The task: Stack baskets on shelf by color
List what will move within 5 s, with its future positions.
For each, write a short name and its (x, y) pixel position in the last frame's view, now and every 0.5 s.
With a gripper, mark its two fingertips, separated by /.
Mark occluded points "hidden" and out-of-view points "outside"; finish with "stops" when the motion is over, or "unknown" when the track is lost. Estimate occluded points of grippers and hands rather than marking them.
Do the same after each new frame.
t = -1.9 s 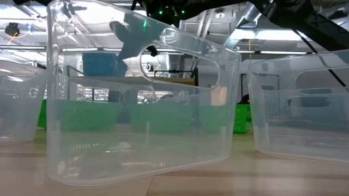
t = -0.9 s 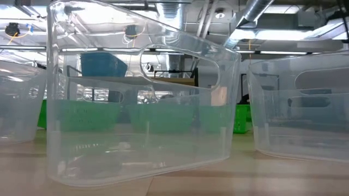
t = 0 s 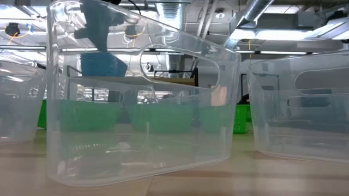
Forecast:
stack of blue baskets: (103, 65) (103, 65) (102, 65) (100, 65) (98, 65) (97, 65) (97, 65) (96, 65) stops
robot's left gripper: (106, 55)/(106, 55) (97, 62)/(97, 62) (94, 62)/(94, 62) (91, 61)/(91, 61) (98, 54)/(98, 54) (119, 44)/(119, 44) (126, 61)/(126, 61) (122, 64)/(122, 64) (124, 63)/(124, 63) (141, 31)/(141, 31) (124, 0)/outside
robot's right gripper: outside outside outside outside outside outside outside outside outside outside (251, 4)/(253, 10)

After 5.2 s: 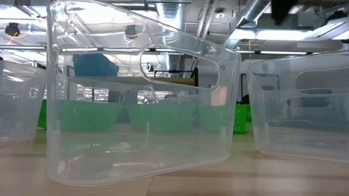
clear plastic basket: (303, 106) (303, 106) (303, 106) (303, 106) (303, 106) (303, 106) (303, 106) (303, 106) (304, 107) (303, 93) (284, 32)
robot's right gripper: (279, 23)/(282, 28) (305, 66)/(304, 70) (314, 98)/(308, 102) (313, 116)/(307, 116) (289, 69)/(293, 79) outside outside/(298, 7) outside/(314, 26) outside/(340, 113) outside outside

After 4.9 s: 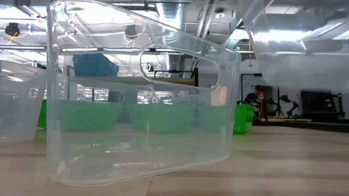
clear plastic basket: (300, 38) (219, 8) (161, 26) (158, 43) (154, 53) (154, 58) (154, 62) (154, 62) (154, 62) (137, 62) (132, 62)
robot's right gripper: outside outside (152, 39)/(152, 39) (150, 52)/(150, 52) (149, 64)/(149, 64) (150, 65)/(152, 65) (150, 32)/(153, 34) (174, 33)/(178, 36) (181, 57)/(185, 59) (157, 66)/(161, 68) (161, 57)/(165, 60)

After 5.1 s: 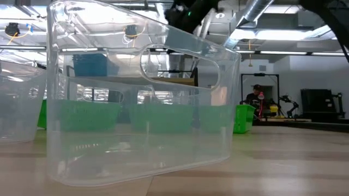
clear plastic basket: (141, 98) (141, 98) (141, 98) (143, 98) (160, 93) (193, 57) (174, 12) (159, 16) (145, 33) (148, 22) (149, 20)
robot's right gripper: (163, 49)/(167, 54) (198, 3)/(196, 17) outside/(197, 2) (246, 40)/(206, 61) (247, 116)/(219, 116) outside outside (141, 16)/(141, 16) (139, 30)/(139, 31) (141, 14)/(141, 15) (141, 9)/(141, 9)

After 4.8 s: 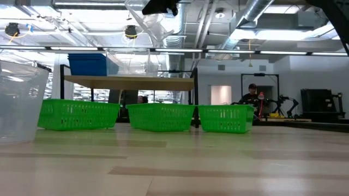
clear plastic basket: (132, 62) (132, 62) (132, 62) (134, 62) (136, 62) (139, 62) stops
clear plastic basket: (149, 20) (148, 20) (149, 25) (144, 35) (141, 42) (140, 45) (139, 49) stops
robot's right gripper: (142, 11)/(142, 11) (141, 11)/(141, 11) (145, 22)/(145, 23) (141, 39)/(141, 39) (141, 40)/(141, 41) (143, 44)/(144, 44) (141, 31)/(143, 33) (145, 26)/(148, 29) (146, 31)/(148, 33) stops

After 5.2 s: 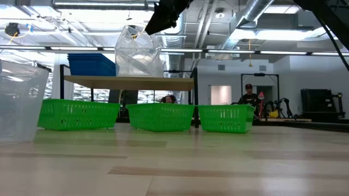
clear plastic basket: (139, 50) (139, 50) (139, 50) (139, 50) (139, 50) (139, 50) (139, 50) (139, 50) (141, 47) (143, 45) (145, 43)
robot's right gripper: (146, 31)/(148, 33) (146, 31)/(148, 33) (146, 31)/(148, 33) (146, 31)/(148, 33) (145, 30)/(147, 33) (145, 29)/(146, 32) (145, 29)/(146, 32) (142, 41)/(144, 43) (144, 41)/(144, 41) (145, 33)/(146, 33) (151, 35)/(151, 35)

